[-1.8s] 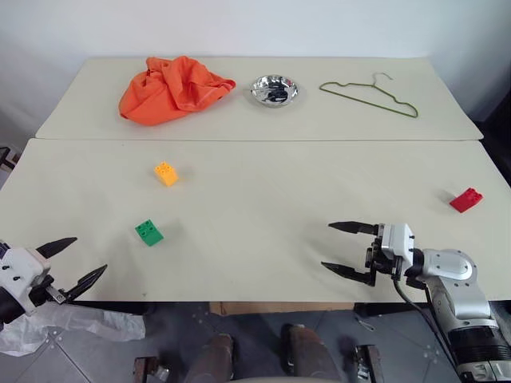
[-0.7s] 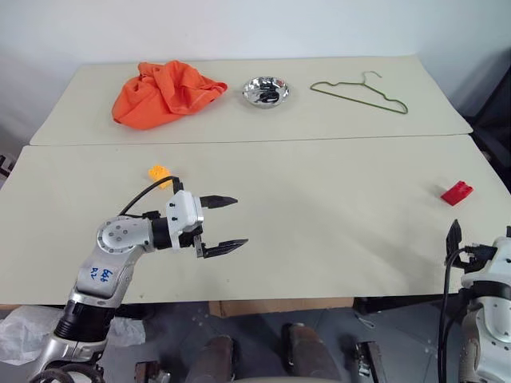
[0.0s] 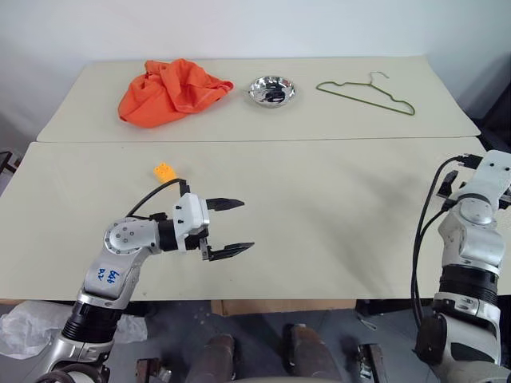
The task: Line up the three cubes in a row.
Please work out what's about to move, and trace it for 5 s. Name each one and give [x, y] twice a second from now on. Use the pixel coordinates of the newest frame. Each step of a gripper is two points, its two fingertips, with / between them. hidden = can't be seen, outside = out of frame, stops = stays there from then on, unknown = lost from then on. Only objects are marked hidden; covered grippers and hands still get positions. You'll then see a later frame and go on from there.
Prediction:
red toy block: hidden hidden [348, 154] [289, 228] [296, 229] [294, 229] [297, 230] [295, 231] [297, 231] [299, 231] [302, 231]
green toy block: hidden hidden hidden [148, 231] hidden [148, 234] [152, 232] [150, 233] [170, 228] [196, 222] [221, 216]
yellow toy block: [165, 174] [161, 176] [161, 176] [166, 173] [169, 173] [166, 174] [169, 173] [167, 174] [169, 173] [172, 172] [176, 171]
left gripper: [245, 203]/[255, 243] [244, 203]/[255, 242] [223, 204]/[236, 242] [212, 217]/[229, 255] [210, 217]/[227, 254] [147, 204]/[179, 235] [41, 260]/[82, 271] [90, 238]/[119, 257] [141, 222]/[161, 244] [183, 214]/[195, 235] [225, 207]/[229, 226]
right gripper: [490, 177]/[455, 171] [471, 192]/[452, 187] [353, 143]/[337, 157] [283, 218]/[285, 237] [289, 218]/[290, 238] [294, 201]/[296, 239] [286, 219]/[294, 267] [300, 217]/[306, 265] [313, 214]/[314, 260] [323, 213]/[320, 257] [334, 211]/[326, 255]

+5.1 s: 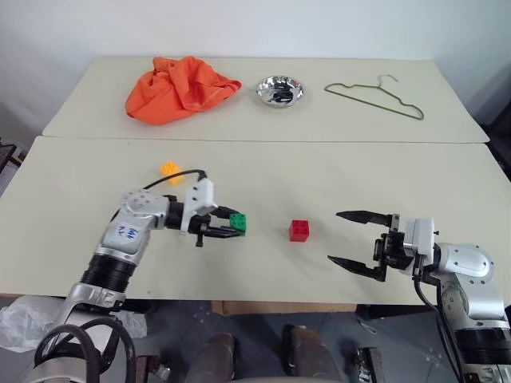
green toy block: [238, 224] [252, 227] [255, 228] [257, 229] [255, 229] stops
yellow toy block: [172, 172] [174, 172] [177, 171] [180, 171] [177, 172] [176, 172] [177, 172] [175, 172] [169, 175] [164, 191] [168, 191]
left gripper: [242, 214]/[244, 232] [256, 217]/[258, 236] [197, 224]/[211, 240] [91, 235]/[126, 239] [117, 183]/[153, 184] [150, 175]/[186, 175] [161, 171]/[189, 168] [165, 173]/[186, 170] [160, 174]/[185, 175] [149, 184]/[190, 194] [157, 187]/[184, 192]
right gripper: [335, 214]/[327, 256] [339, 217]/[329, 259] [326, 212]/[316, 254] [306, 202]/[295, 245] [308, 194]/[296, 236] [313, 199]/[298, 238] [313, 200]/[298, 240] [311, 202]/[298, 242] stops

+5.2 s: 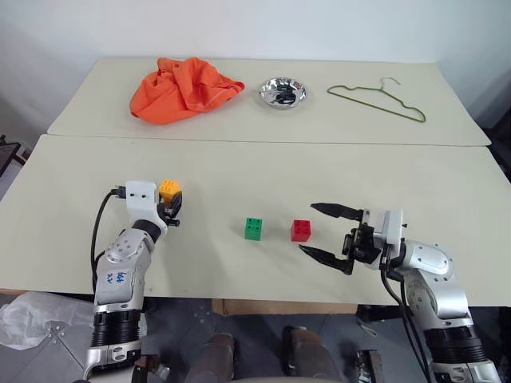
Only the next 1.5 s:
yellow toy block: [169, 191] [171, 192] [163, 187] [198, 230]
left gripper: [160, 188]/[181, 191] [161, 188]/[183, 193] [157, 185]/[176, 193] [200, 221]/[204, 241]
right gripper: [310, 205]/[299, 245] [307, 208]/[295, 248] [310, 210]/[299, 249] [335, 232]/[331, 277]

